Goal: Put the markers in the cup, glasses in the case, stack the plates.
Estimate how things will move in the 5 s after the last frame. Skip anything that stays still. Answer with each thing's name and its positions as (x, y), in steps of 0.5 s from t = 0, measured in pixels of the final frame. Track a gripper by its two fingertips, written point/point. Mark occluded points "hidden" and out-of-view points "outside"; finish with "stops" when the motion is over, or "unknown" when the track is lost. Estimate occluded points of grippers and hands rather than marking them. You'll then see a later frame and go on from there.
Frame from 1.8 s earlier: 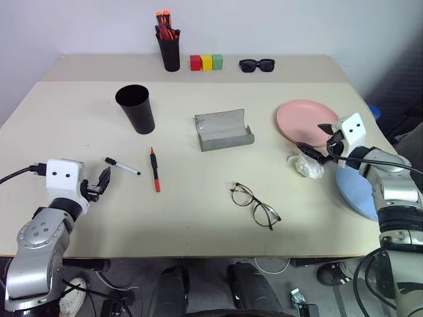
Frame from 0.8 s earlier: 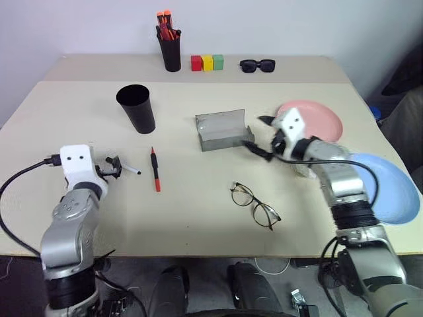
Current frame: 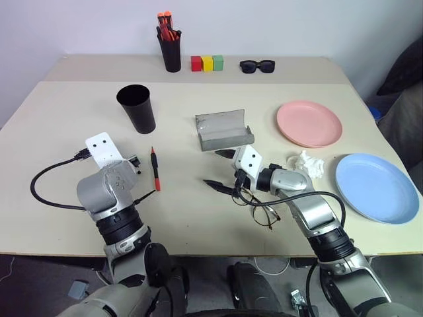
white marker with black cap: hidden hidden (98, 54) (135, 59) hidden hidden (136, 106) (136, 106) (136, 106) hidden hidden
red and black marker: (155, 170) (157, 168) (159, 166) (159, 166) (159, 166) (159, 166) (159, 166) (164, 164) (166, 163) (148, 115) (125, 56)
left gripper: (127, 163)/(117, 168) (99, 97)/(91, 100) (103, 59)/(96, 60) (139, 64)/(132, 65) (148, 77)/(129, 77) (141, 93)/(115, 95) (145, 137)/(120, 139) (159, 156)/(133, 160) (177, 153)/(151, 158) (159, 112)/(140, 115) (131, 60)/(121, 62)
right gripper: (202, 180)/(214, 152) (202, 158)/(218, 132) (203, 136)/(225, 114) (206, 123)/(231, 105) (204, 125)/(228, 106) (211, 133)/(232, 111) (210, 145)/(228, 120) (205, 151)/(223, 126) (204, 153)/(222, 128) (201, 142)/(222, 119) (198, 127)/(222, 106)

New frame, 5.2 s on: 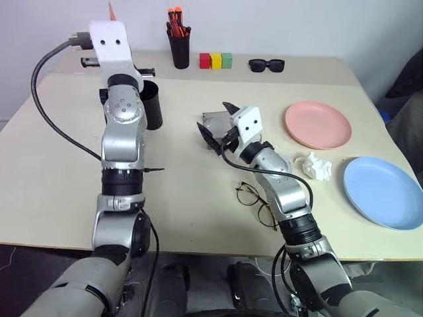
red and black marker: (116, 32) (128, 54) hidden (135, 94) (135, 94) (135, 94) (139, 93) (137, 94) stops
gray glasses case: (229, 129) (229, 129) (229, 129) (229, 129) (232, 130) (225, 130) (205, 151) (203, 160) stops
round eyeglasses: (259, 205) (259, 205) (259, 205) (259, 205) (259, 205) (259, 205) (259, 205) (259, 205) (259, 205) (261, 204) (260, 178)
left gripper: (120, 39)/(113, 40) (132, 61)/(126, 61) (144, 73)/(126, 75) (210, 100)/(197, 89) (228, 149)/(215, 135) (224, 146)/(220, 141) (199, 169)/(195, 164) (194, 179)/(192, 170) (200, 185)/(198, 177) (205, 199)/(204, 192) (191, 191)/(188, 183)
right gripper: (196, 122)/(222, 102) (192, 131)/(217, 112) (192, 131)/(217, 112) (233, 143)/(251, 118) (266, 160)/(288, 137) (275, 172)/(296, 149) (264, 177)/(283, 152) (258, 189)/(274, 163) (256, 203)/(271, 180) (260, 201)/(266, 192) (260, 174)/(263, 169)

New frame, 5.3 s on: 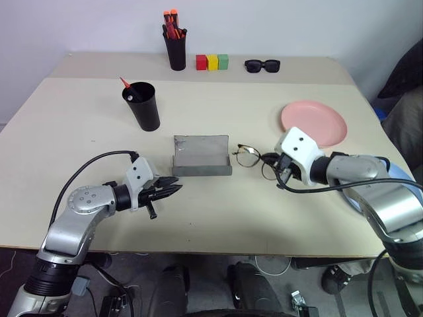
gray glasses case: (202, 157) (200, 157) (201, 158) (204, 158) (205, 159) (205, 161) (205, 169) (206, 177) stops
round eyeglasses: (260, 162) (202, 146) (201, 159) (204, 163) (205, 163) (205, 164) hidden hidden hidden hidden hidden
pink plate: (314, 124) (311, 123) (311, 123) (315, 124) (315, 124) (315, 124) (315, 124) (315, 124) (312, 115) (324, 91) (397, 129)
left gripper: (183, 186)/(179, 178) (163, 189)/(159, 183) (161, 187)/(157, 181) (167, 166)/(165, 164) (197, 117)/(195, 114) (201, 130)/(198, 127) (201, 152)/(198, 149) (203, 157)/(201, 155) (208, 154)/(205, 152) (213, 154)/(211, 152) (231, 153)/(229, 151)
right gripper: (260, 158)/(262, 156) (202, 142)/(204, 139) (199, 157)/(201, 152) (202, 156)/(206, 131) (243, 168)/(260, 150) (246, 167)/(264, 150) (251, 162)/(269, 146) (273, 146)/(286, 131) (289, 135)/(295, 124) (299, 123)/(301, 118) (358, 153)/(359, 149)

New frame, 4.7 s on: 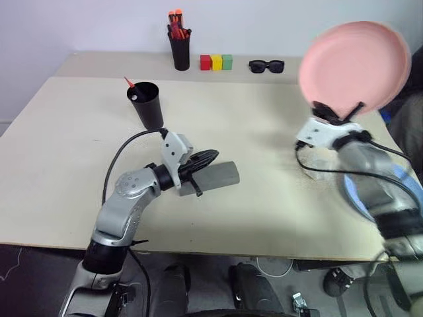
pink plate: (354, 69) (394, 150) (389, 184) (385, 189) (385, 190) (385, 190) (385, 190) (385, 190) (385, 190) (385, 190) (381, 187)
crumpled white tissue: (313, 166) (313, 166) (313, 166) (313, 166) (315, 166) (341, 162) (325, 169) (325, 169) (331, 164) (401, 151) hidden
left gripper: (219, 153)/(216, 151) (233, 154)/(231, 152) (235, 155)/(233, 153) (232, 155)/(229, 153) (231, 157)/(228, 155) (233, 154)/(230, 152) (234, 155)/(231, 153) (229, 157)/(226, 155) (223, 159)/(221, 157) (227, 157)/(224, 155) (182, 159)/(180, 157)
right gripper: (313, 108)/(314, 102) (357, 167)/(359, 162) (342, 184)/(346, 175) (305, 174)/(317, 160) (311, 170)/(316, 165) (367, 181)/(372, 175) (364, 185)/(369, 176) (309, 174)/(329, 152) (320, 164)/(321, 158) (385, 151)/(387, 146) (323, 144)/(341, 130)

